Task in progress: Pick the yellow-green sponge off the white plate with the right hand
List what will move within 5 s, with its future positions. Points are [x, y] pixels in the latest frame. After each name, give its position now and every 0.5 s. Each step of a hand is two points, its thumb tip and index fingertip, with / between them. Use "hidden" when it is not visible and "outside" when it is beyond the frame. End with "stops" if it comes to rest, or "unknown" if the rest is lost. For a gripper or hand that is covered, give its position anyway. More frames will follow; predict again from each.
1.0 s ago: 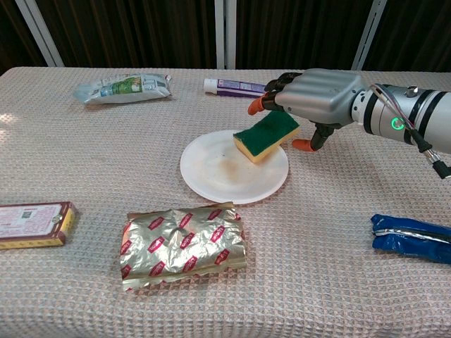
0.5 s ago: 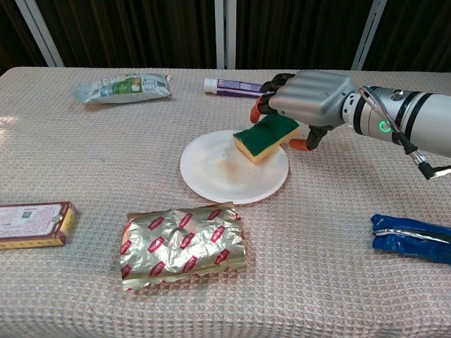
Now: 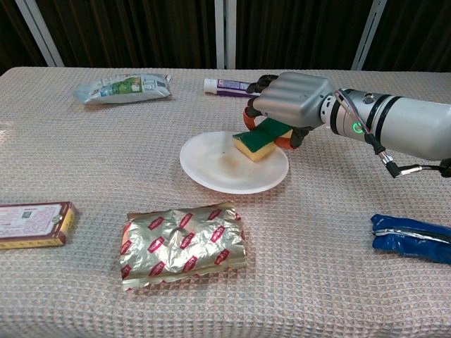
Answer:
yellow-green sponge: [265, 136] [252, 127] [238, 149] [234, 136] [236, 152] [234, 149] [233, 162] [230, 165] [231, 147] [266, 129] [307, 127]
right robot hand: [276, 141]/[252, 128] [259, 127]/[238, 120] [244, 144]/[223, 142] [241, 133]/[220, 131] [242, 150]/[221, 146] [237, 151]/[219, 142] [237, 165]/[220, 153] [234, 168]/[216, 156] [235, 150]/[217, 137] [270, 132]/[253, 119] [312, 130]/[295, 118]

